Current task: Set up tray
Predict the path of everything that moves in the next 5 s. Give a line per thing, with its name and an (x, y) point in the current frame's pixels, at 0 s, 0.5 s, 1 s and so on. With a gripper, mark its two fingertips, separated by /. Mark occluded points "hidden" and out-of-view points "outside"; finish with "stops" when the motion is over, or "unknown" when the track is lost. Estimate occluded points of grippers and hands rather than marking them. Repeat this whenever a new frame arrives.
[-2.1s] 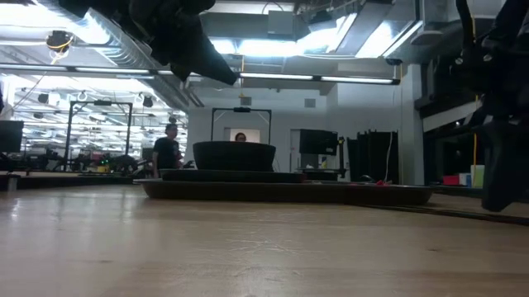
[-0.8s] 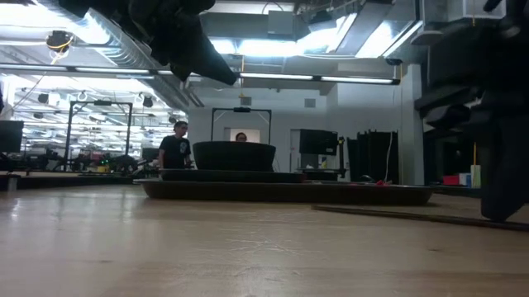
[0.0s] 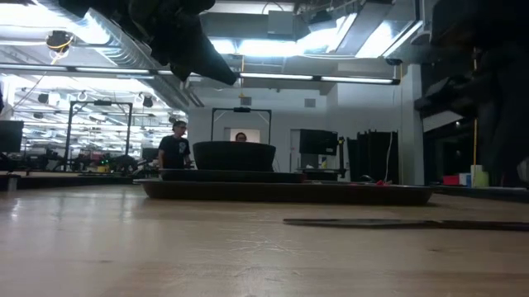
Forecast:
robot's left gripper: (236, 81)/(236, 81) (236, 77)/(236, 77) (231, 51)/(231, 51) (272, 60)/(272, 60) stops
robot's right gripper: (496, 184)/(496, 184) outside outside outside outside outside outside outside outside outside outside

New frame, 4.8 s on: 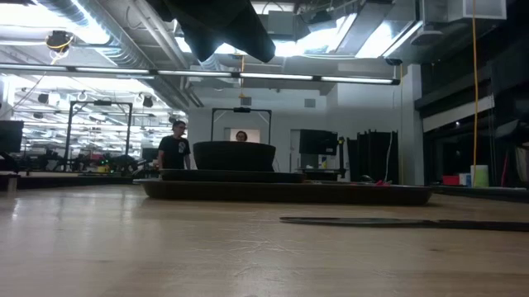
metal table knife: (424, 224) (424, 224) (424, 224) (423, 221) (421, 218) (420, 217) (418, 216) (416, 217) stops
robot's left gripper: (272, 57)/(272, 56) (273, 57)/(273, 57) (273, 57)/(273, 57) (273, 57)/(273, 57) (272, 57)/(272, 57) (275, 63)/(275, 58) (293, 84)/(298, 69) (327, 155)/(336, 154) (313, 176)/(322, 177) (300, 217)/(306, 226) (299, 217)/(305, 225)

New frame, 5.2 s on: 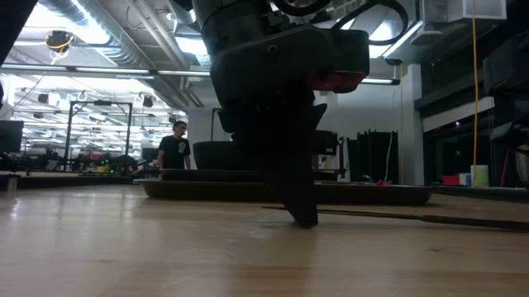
metal table knife: (413, 217) (414, 217) (414, 217) (414, 211) (416, 193) (417, 175) (417, 170) stops
robot's left gripper: (299, 218)/(304, 225) (302, 216)/(303, 220) (300, 220)/(301, 224) (302, 200)/(302, 202) (312, 178)/(313, 180) (314, 174)/(315, 176) (315, 171)/(317, 173) (315, 170)/(317, 173) (315, 170)/(317, 172) (320, 170)/(322, 172) (320, 170)/(322, 172)
robot's right gripper: outside outside outside outside outside (475, 126)/(457, 129) (440, 149)/(419, 148) (431, 184)/(413, 179) (431, 184)/(413, 178) (431, 185)/(413, 179) (427, 183)/(421, 182)

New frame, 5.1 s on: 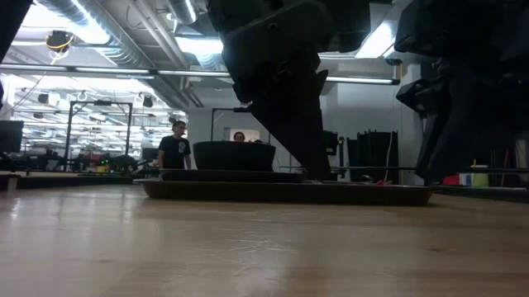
metal table knife: (420, 169) (420, 168) (419, 166) (392, 103) (347, 94) (342, 107) (348, 120) (354, 134) (360, 160) (363, 172) (363, 173)
robot's left gripper: (320, 170)/(322, 172) (322, 159)/(325, 161) (271, 71)/(267, 69) (237, 56)/(236, 54) (209, 72)/(208, 72) (216, 95)/(216, 95) (220, 92)/(220, 92) (221, 93)/(220, 93) stops
robot's right gripper: (431, 185)/(425, 183) (432, 184)/(426, 182) (428, 182)/(423, 180) (398, 110)/(393, 112) (344, 101)/(342, 101) (321, 98)/(322, 99) (336, 115)/(338, 115) (345, 133)/(348, 133) (349, 157)/(352, 157) (349, 169)/(353, 170) (348, 171)/(352, 172)

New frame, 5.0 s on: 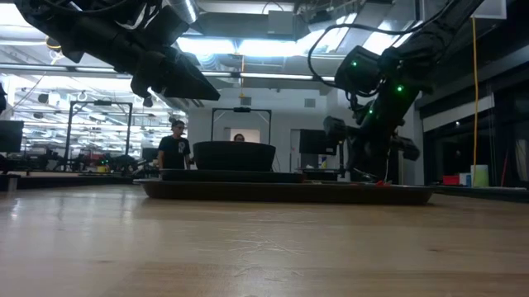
robot's left gripper: (221, 96)/(220, 97) (220, 97)/(220, 97) (220, 98)/(220, 98) (220, 98)/(220, 98) (219, 99)/(219, 99) (215, 105)/(215, 105) (217, 101)/(217, 101) (214, 67)/(214, 67) (184, 60)/(184, 60) (156, 57)/(156, 57) (147, 55)/(147, 55)
robot's right gripper: (348, 171)/(352, 172) (351, 175)/(355, 176) (350, 184)/(354, 185) (354, 188)/(358, 189) (353, 188)/(359, 189) (352, 185)/(358, 187) (345, 145)/(350, 146) (336, 114)/(336, 115) (337, 124)/(338, 124) stops

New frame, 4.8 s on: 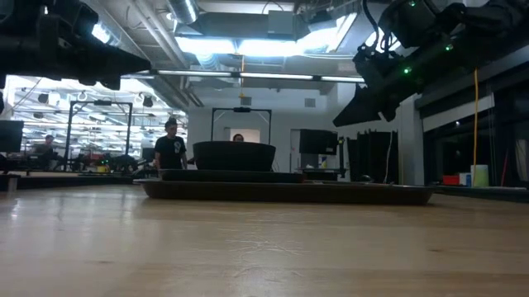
robot's left gripper: (152, 65)/(152, 65) (145, 60)/(145, 60) (148, 78)/(148, 78) stops
robot's right gripper: (335, 124)/(335, 124) (333, 120)/(333, 120) (332, 108)/(332, 109) (380, 72)/(379, 73) (401, 65)/(400, 65) (404, 97)/(403, 98) (406, 100)/(405, 100) (479, 23)/(476, 24) outside outside outside

